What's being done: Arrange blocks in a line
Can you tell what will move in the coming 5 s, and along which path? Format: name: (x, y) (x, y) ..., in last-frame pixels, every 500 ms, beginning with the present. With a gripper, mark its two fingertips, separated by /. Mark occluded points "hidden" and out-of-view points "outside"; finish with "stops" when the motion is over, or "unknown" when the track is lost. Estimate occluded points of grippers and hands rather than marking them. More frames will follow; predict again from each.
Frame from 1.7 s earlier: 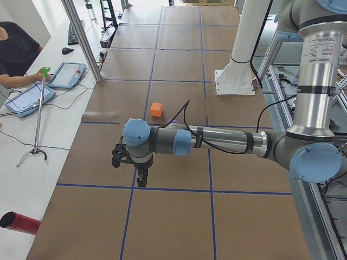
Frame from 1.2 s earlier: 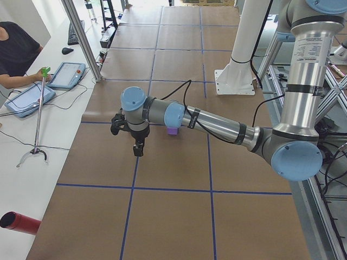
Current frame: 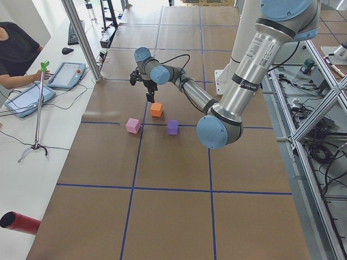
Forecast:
orange block: (157, 109) (157, 109) (157, 109) (157, 109) (157, 109) (157, 109) (156, 109) (153, 108) (149, 108) (147, 110) (147, 116)
robot's left gripper: (153, 103)/(156, 91) (154, 109)/(157, 98) (153, 112)/(156, 101) (154, 113)/(157, 102) (155, 114)/(158, 103) (154, 115)/(158, 105) (155, 115)/(158, 107) (151, 109)/(154, 103) (148, 105)/(151, 98) (147, 116)/(150, 109) (146, 123)/(148, 116)

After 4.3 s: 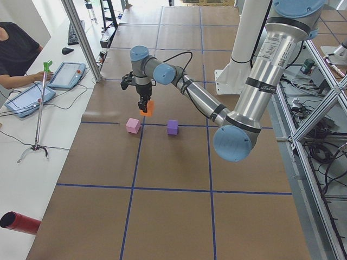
orange block: (147, 108) (147, 114) (147, 119) (151, 123) (152, 124) stops
robot's left gripper: (145, 112)/(148, 105) (146, 121)/(149, 113) (148, 125)/(150, 118) (149, 129)/(151, 122) (151, 130)/(153, 123) (153, 130)/(155, 123) (152, 132)/(155, 121) (151, 131)/(155, 119) (144, 124)/(147, 111) (132, 130)/(138, 116) (139, 179)/(147, 161)

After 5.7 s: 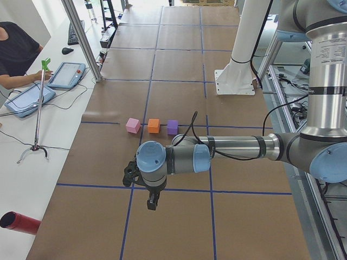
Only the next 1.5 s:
robot's left gripper: (155, 204)/(161, 183) (152, 197)/(155, 176) (151, 192)/(154, 172) (151, 192)/(154, 172)

